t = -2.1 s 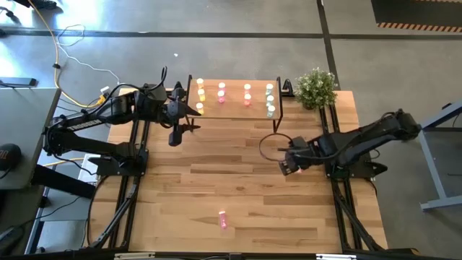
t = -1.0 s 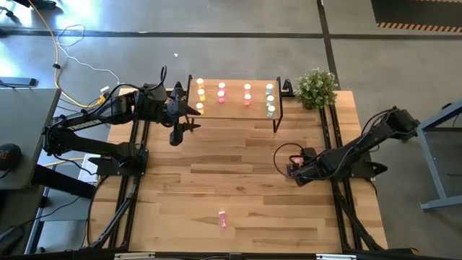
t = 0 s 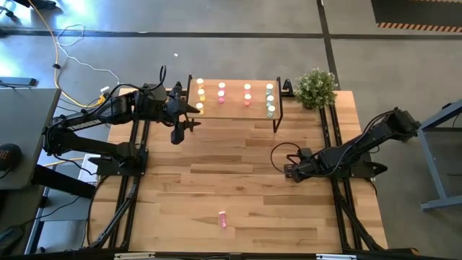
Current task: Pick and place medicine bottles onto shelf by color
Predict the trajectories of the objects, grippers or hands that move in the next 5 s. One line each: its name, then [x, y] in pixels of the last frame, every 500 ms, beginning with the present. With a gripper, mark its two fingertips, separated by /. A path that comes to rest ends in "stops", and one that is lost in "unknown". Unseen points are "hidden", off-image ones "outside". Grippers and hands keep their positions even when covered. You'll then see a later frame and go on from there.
coral bottle with white cap: hidden [276, 167] [260, 158] [253, 150] [246, 144] [242, 139] [243, 137] [243, 136] [244, 136] [245, 131] [243, 119]
robot's left gripper: [200, 113]/[201, 123] [202, 121]/[203, 129] [209, 136]/[209, 144] [219, 137]/[220, 143] [223, 137]/[225, 139] [238, 140]/[239, 140] [243, 142]/[245, 142] [243, 141]/[245, 141] [243, 141]/[245, 141] [244, 137]/[245, 138] [244, 123]/[245, 125]
robot's right gripper: [294, 172]/[298, 172] [274, 175]/[277, 174] [261, 166]/[264, 162] [257, 152]/[257, 146] [247, 142]/[246, 136] [244, 137]/[242, 132] [245, 135]/[243, 130] [245, 135]/[243, 130] [245, 133]/[244, 129] [245, 132]/[245, 121] [253, 113]/[256, 102]

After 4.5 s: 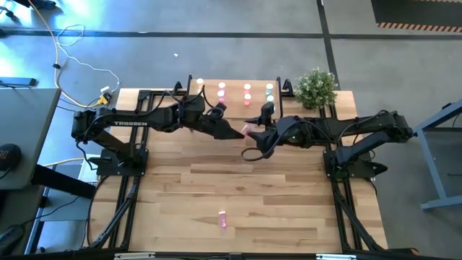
coral bottle with white cap: [245, 131] [243, 119] [241, 107] [242, 101] [242, 100] [242, 99] [242, 99] [242, 99] [254, 98] [258, 103] [250, 110]
robot's left gripper: [244, 137]/[245, 138] [244, 123]/[245, 125] [242, 109]/[243, 112] [242, 103]/[243, 107] [243, 101]/[244, 106] [242, 99]/[243, 103] [242, 98]/[243, 103] [241, 99]/[243, 105] [232, 92]/[235, 103] [225, 88]/[229, 99] [224, 90]/[228, 101]
robot's right gripper: [245, 132]/[245, 121] [253, 113]/[256, 102] [256, 100]/[263, 92] [252, 88]/[256, 83] [242, 92]/[246, 88] [239, 98]/[243, 93] [240, 96]/[243, 94] [241, 97]/[243, 94] [253, 94]/[256, 92] [257, 100]/[261, 97] [245, 109]/[249, 107]

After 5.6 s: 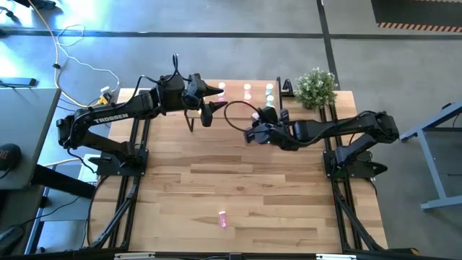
coral bottle with white cap: [255, 119] [250, 111] stops
robot's left gripper: [224, 91]/[228, 102] [224, 91]/[228, 102] [224, 91]/[228, 102] [223, 89]/[227, 100] [223, 89]/[227, 100] [222, 91]/[226, 102] [221, 94]/[225, 104] [216, 105]/[220, 114] [207, 143]/[214, 148] [206, 178]/[214, 181] [212, 207]/[222, 208]
robot's right gripper: [253, 117]/[257, 114] [247, 109]/[252, 107] [244, 109]/[248, 107] [244, 109]/[248, 107] [243, 109]/[248, 106] [242, 109]/[249, 105] [240, 105]/[248, 101] [240, 91]/[248, 86] [251, 69]/[258, 62] [262, 62]/[269, 54] [263, 62]/[271, 55]

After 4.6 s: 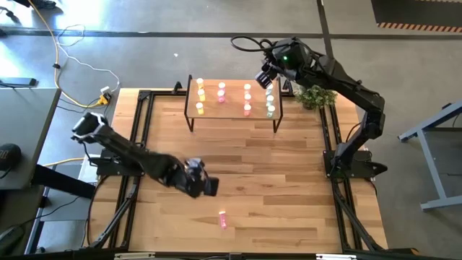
pink bottle with white cap: [223, 220] [223, 220] [223, 220] [223, 220] hidden hidden hidden hidden hidden [231, 162] [229, 131]
robot's left gripper: [206, 186]/[215, 187] [214, 209]/[224, 211] [216, 212]/[226, 214] [216, 217]/[226, 218] [215, 218]/[224, 220] [208, 218]/[215, 221] [205, 222]/[211, 225] [207, 221]/[211, 223] [218, 211]/[222, 213] [228, 170]/[231, 174] [226, 133]/[229, 138]
robot's right gripper: [262, 62]/[270, 55] [263, 63]/[271, 55] [262, 65]/[269, 58] [262, 65]/[269, 58] [262, 65]/[269, 58] [262, 65]/[269, 58] [261, 67]/[268, 60] [261, 67]/[268, 60] [258, 76]/[264, 68] [256, 96]/[258, 88] [249, 100]/[249, 92]

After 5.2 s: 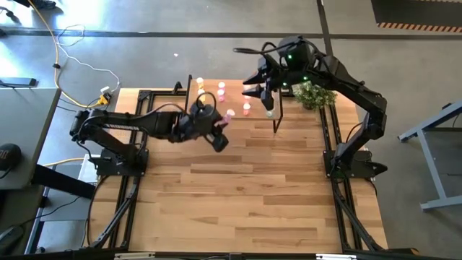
pink bottle with white cap: [227, 118] [230, 109] [232, 100] [233, 96] [234, 95] [234, 95] [234, 94] [233, 92] [227, 97] [221, 105] [220, 106]
robot's left gripper: [225, 121]/[228, 125] [231, 103]/[233, 108] [233, 98]/[235, 103] [233, 97]/[236, 102] [234, 96]/[236, 101] [234, 96]/[236, 101] [234, 96]/[236, 102] [225, 94]/[231, 104] [205, 89]/[211, 99] [197, 86]/[202, 96] [196, 86]/[201, 95]
robot's right gripper: [244, 94]/[244, 86] [237, 91]/[239, 81] [233, 95]/[235, 85] [235, 95]/[237, 88] [235, 93]/[237, 89] [235, 93]/[237, 89] [235, 93]/[236, 89] [236, 91]/[238, 87] [224, 98]/[227, 94] [219, 107]/[221, 102] [218, 109]/[220, 105]

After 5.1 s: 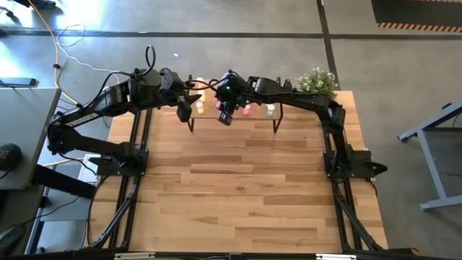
robot's left gripper: [196, 86]/[201, 95] [196, 86]/[201, 95] [196, 86]/[201, 95] [196, 86]/[201, 95] [196, 86]/[201, 95] [196, 86]/[201, 95] [192, 107]/[196, 116] [188, 127]/[189, 136] [185, 135]/[185, 145] [186, 137]/[186, 147] [188, 140]/[187, 149]
robot's right gripper: [218, 109]/[220, 105] [218, 112]/[220, 107] [218, 110]/[220, 106] [219, 109]/[220, 105] [218, 110]/[222, 103] [218, 105]/[222, 98] [219, 97]/[223, 90] [226, 87]/[230, 80] [244, 77]/[248, 69] [267, 87]/[272, 79] [291, 110]/[294, 103]

